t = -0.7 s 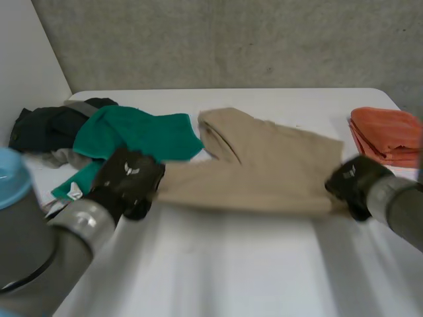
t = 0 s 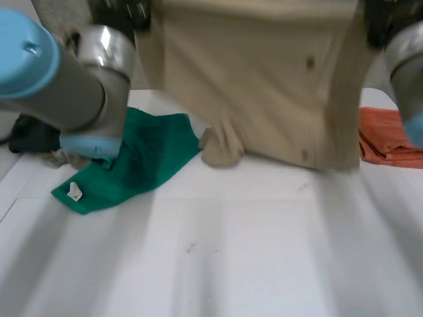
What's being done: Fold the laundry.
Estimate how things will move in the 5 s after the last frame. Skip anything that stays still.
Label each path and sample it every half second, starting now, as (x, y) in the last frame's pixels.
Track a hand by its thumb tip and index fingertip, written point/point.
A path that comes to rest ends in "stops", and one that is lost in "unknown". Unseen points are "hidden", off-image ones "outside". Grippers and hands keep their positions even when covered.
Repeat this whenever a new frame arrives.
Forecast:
khaki shorts: (261, 79) (234, 119) (238, 154) (249, 188) (252, 215) (250, 219) (245, 213) (242, 209) stops
left robot hand: (146, 17)/(148, 2) (150, 99)/(155, 77) (158, 154)/(164, 134) (166, 202)/(173, 186) (178, 202)/(174, 188) (185, 165)/(189, 152) (170, 161)/(176, 147) (164, 161)/(170, 148) (168, 163)/(174, 151) (161, 173)/(164, 162) (163, 191)/(161, 179)
right robot hand: (370, 25)/(364, 5) (318, 107)/(311, 91) (320, 153)/(312, 139) (335, 189)/(326, 177) (343, 233)/(334, 222) (339, 232)/(331, 222) (337, 227)/(329, 217) (336, 226)/(329, 215) (336, 226)/(328, 216) (337, 228)/(329, 218) (340, 234)/(332, 222)

